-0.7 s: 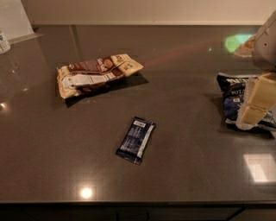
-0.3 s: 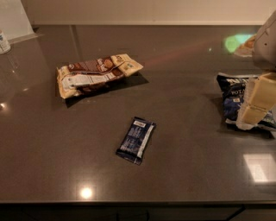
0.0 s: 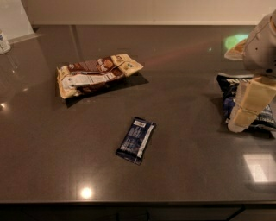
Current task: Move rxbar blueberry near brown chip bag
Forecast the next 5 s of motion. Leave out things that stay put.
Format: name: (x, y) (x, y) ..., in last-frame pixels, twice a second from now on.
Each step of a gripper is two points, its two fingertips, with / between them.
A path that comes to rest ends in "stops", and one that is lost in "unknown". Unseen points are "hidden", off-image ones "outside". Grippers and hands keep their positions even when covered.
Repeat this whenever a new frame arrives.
dark blue rxbar blueberry bar: (136, 140) (136, 140) (136, 140) (136, 140) (136, 140) (136, 140) (136, 140) (134, 137) (132, 135) (132, 123) (130, 108)
robot gripper: (225, 56)/(233, 129) (200, 67)/(207, 136) (181, 79)/(187, 143) (167, 89)/(171, 149) (155, 99)/(160, 156) (144, 104)/(151, 159) (134, 110)/(142, 161) (132, 114)/(136, 152) (131, 121)/(134, 141) (132, 110)/(134, 128) (130, 96)/(131, 113)

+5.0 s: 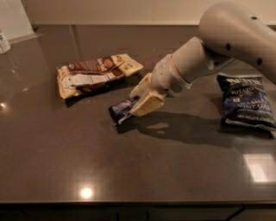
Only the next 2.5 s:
dark blue rxbar blueberry bar: (130, 108) (130, 98) (129, 87) (132, 83) (134, 87) (135, 91)
robot gripper: (130, 96)/(131, 113) (130, 86)/(130, 102) (129, 77)/(128, 91) (132, 73)/(130, 86) (133, 67)/(130, 92) (133, 63)/(130, 99)

